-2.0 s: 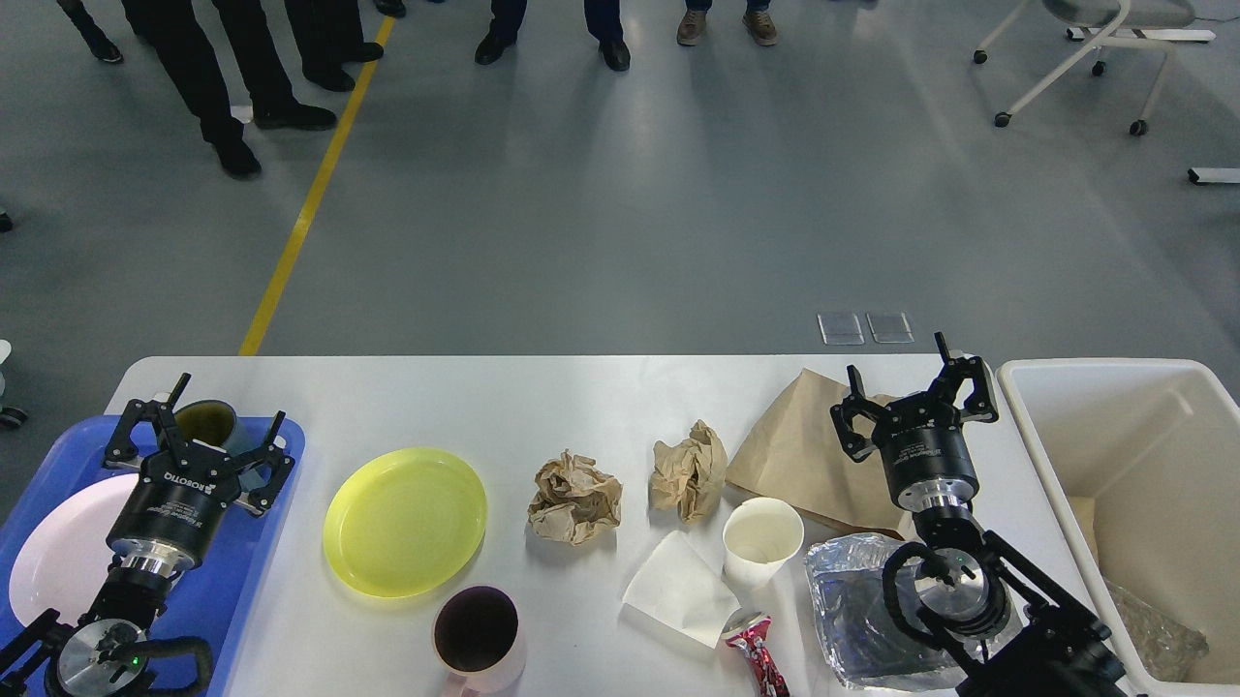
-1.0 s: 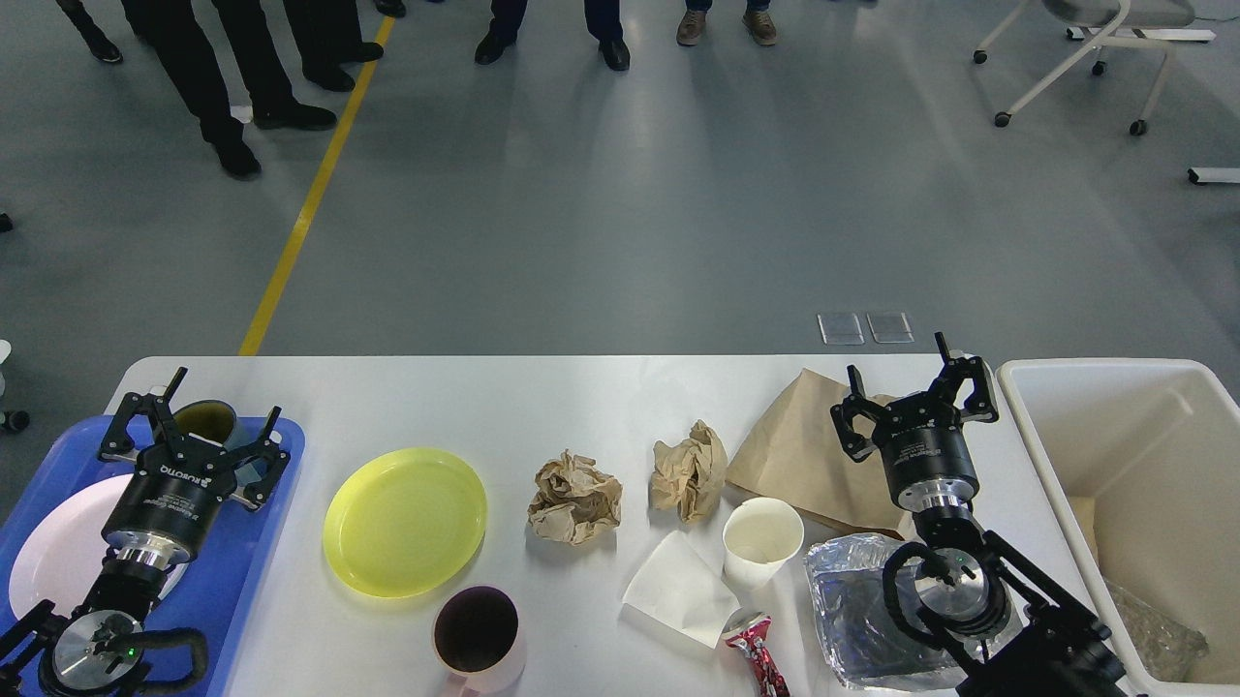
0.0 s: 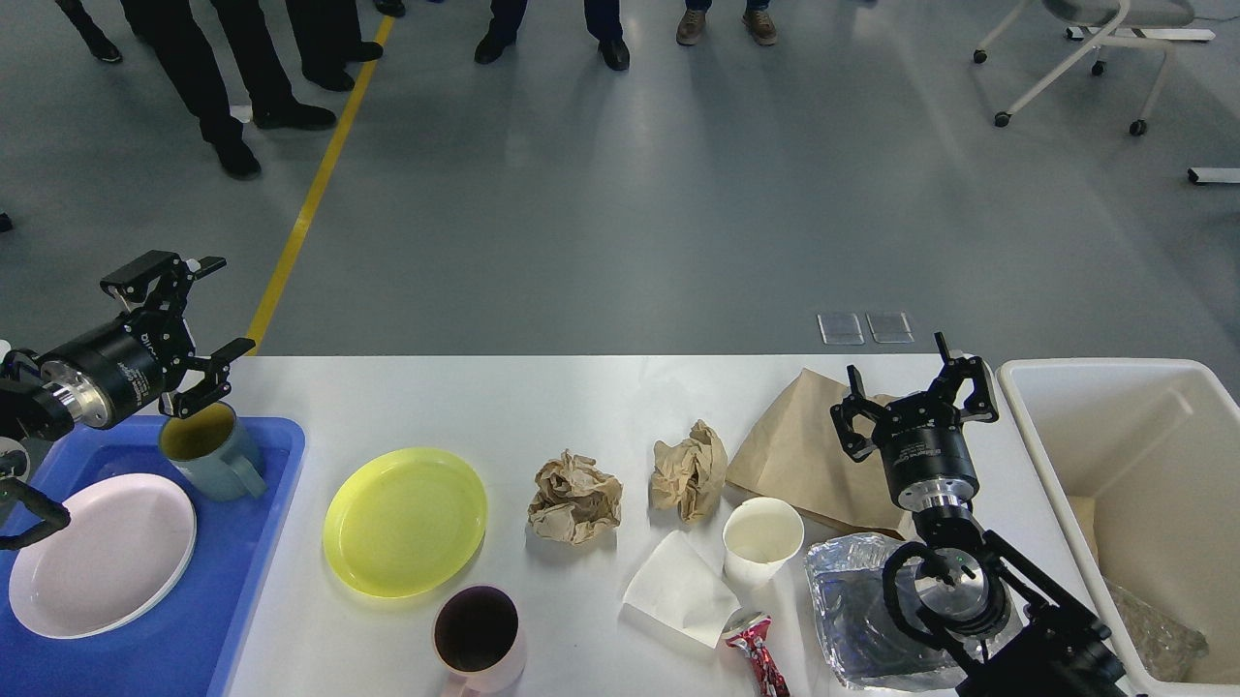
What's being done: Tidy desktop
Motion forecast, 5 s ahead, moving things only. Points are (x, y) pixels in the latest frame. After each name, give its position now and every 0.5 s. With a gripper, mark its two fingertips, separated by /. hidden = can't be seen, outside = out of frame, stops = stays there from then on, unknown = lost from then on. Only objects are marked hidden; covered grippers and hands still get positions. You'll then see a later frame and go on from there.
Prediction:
pink mug: (479, 643) (479, 643) (479, 643) (479, 643) (479, 643) (479, 643) (479, 643) (479, 643) (479, 643) (467, 647) (448, 612)
robot's left gripper: (222, 263)/(248, 337) (248, 280)/(224, 348) (358, 318)/(283, 351) (465, 363)/(370, 353) (447, 417)/(334, 431) (447, 523)/(343, 541) (466, 607)/(376, 609) (480, 627)/(402, 628) (460, 637)/(431, 638) (428, 641)/(428, 641) (406, 608)/(406, 608)

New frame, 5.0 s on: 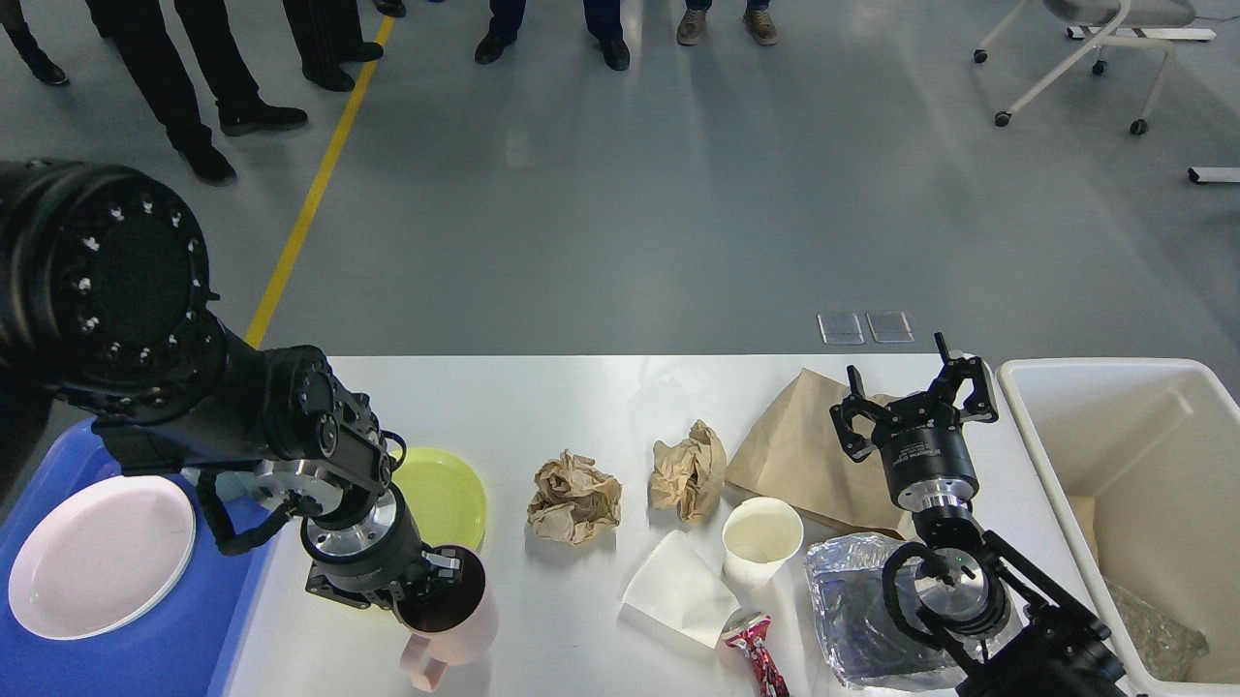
pink mug: (448, 612) (372, 508) (274, 532) (162, 572) (73, 621) (99, 638) (113, 647) (121, 644) (130, 635) stops
robot's left gripper: (405, 607)/(405, 607) (326, 505)/(326, 505) (274, 502)/(274, 502) (106, 529)/(106, 529) (26, 646)/(25, 646) (44, 656)/(43, 656) (69, 664)/(68, 664) (82, 668)/(76, 670) (132, 623)/(40, 668) (114, 628)/(12, 676) (121, 463)/(1, 496)

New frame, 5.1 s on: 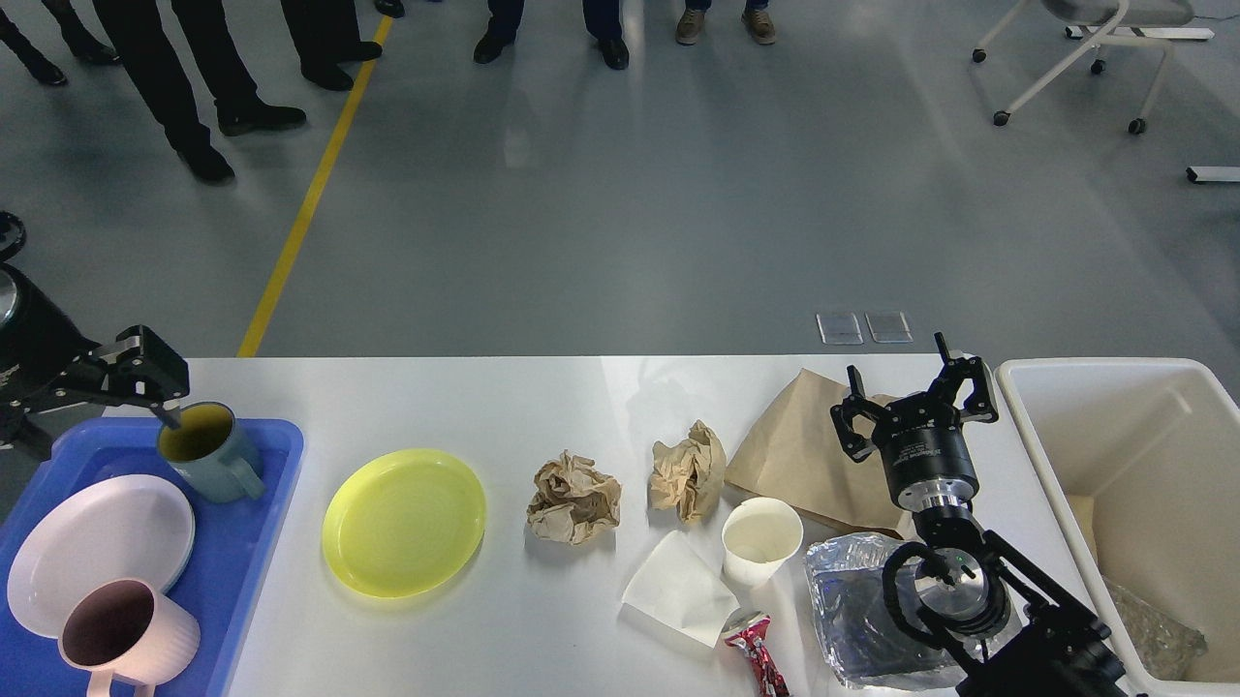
robot's left gripper: (169, 414)/(49, 442) (315, 361)/(190, 382) (361, 377)/(237, 396) (411, 453)/(314, 480) (415, 504)/(346, 558) (370, 540)/(310, 603) (369, 542)/(322, 607) (355, 552)/(323, 600) (362, 565)/(343, 595) (365, 573)/(354, 591) (358, 591)/(358, 591)

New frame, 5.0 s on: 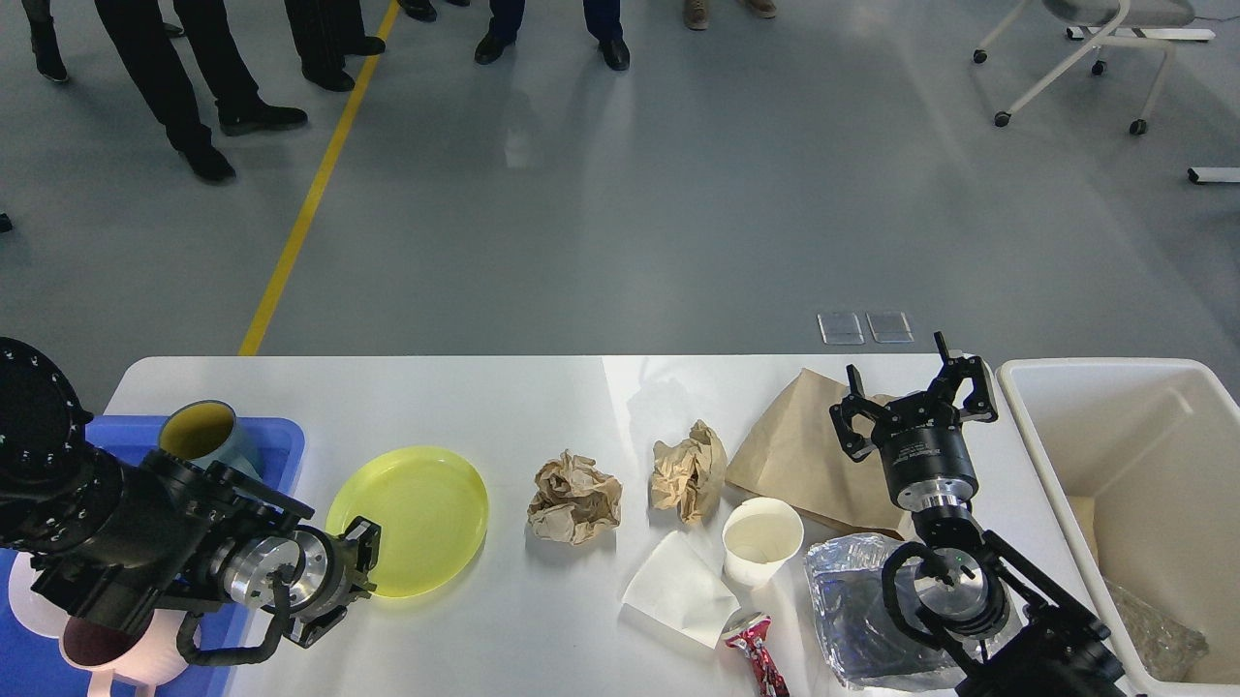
yellow plate: (405, 521) (401, 510) (389, 470) (381, 426) (356, 392) (228, 375) (75, 394) (42, 474) (53, 524) (91, 539) (102, 546)
robot's left gripper: (357, 591)/(357, 591) (353, 583)/(353, 583) (333, 539)/(333, 539) (297, 448)/(297, 448) (265, 424)/(265, 424) (128, 418)/(128, 418) outside outside outside outside (22, 591)/outside

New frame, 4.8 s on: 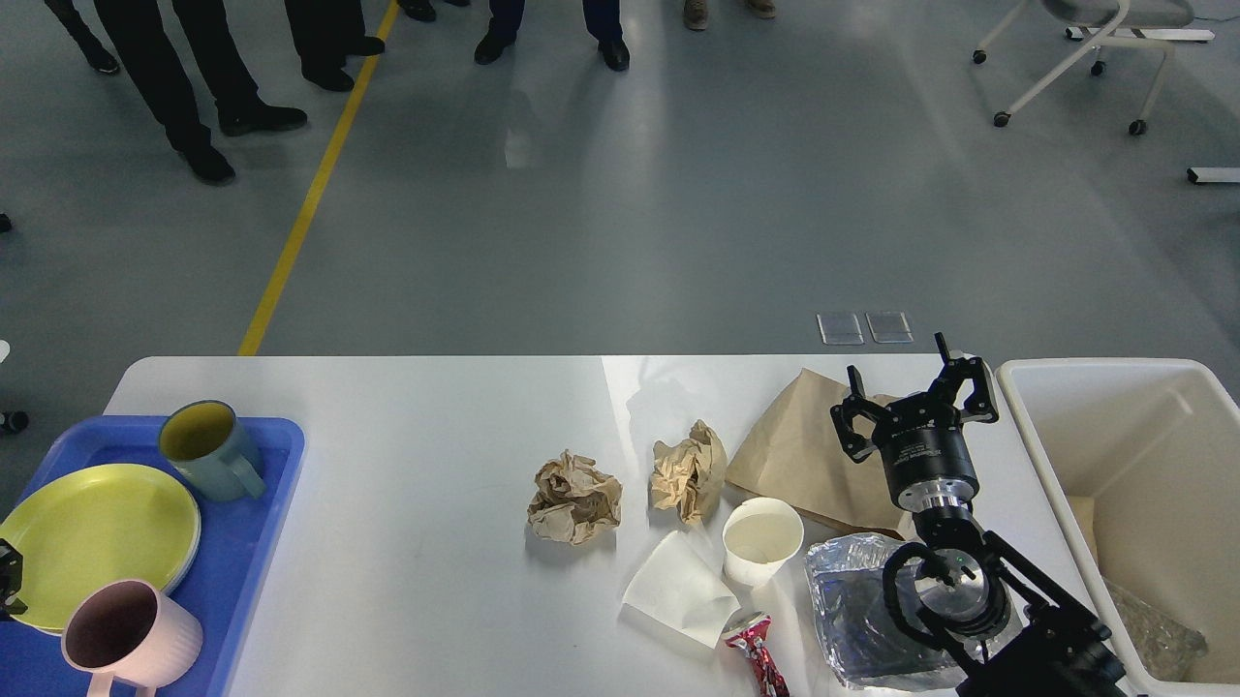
robot's left gripper: (5, 606)/(5, 606) (5, 547)/outside outside (16, 269)/outside (61, 219)/(111, 294) (101, 254)/(187, 300) (172, 313)/(256, 353) (186, 341)/(272, 376) (184, 317)/(270, 352) (185, 291)/(273, 327) (208, 312)/(292, 344)

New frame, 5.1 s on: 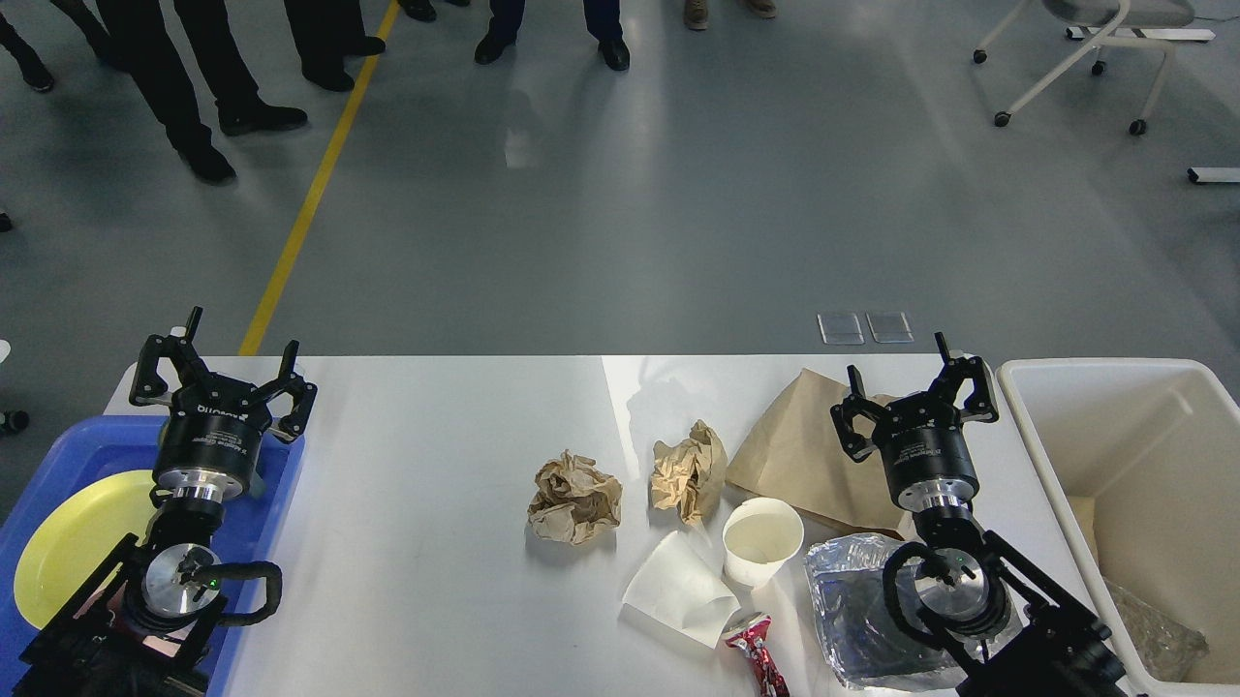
robot's right gripper: (940, 333)/(860, 363) (940, 333)/(860, 363) (940, 333)/(860, 363) (940, 334)/(860, 363) (945, 320)/(863, 348) (956, 336)/(876, 367) (958, 336)/(879, 368) (959, 280)/(901, 341) (944, 264)/(952, 337) (844, 362)/(922, 396) (904, 427)/(1018, 432)

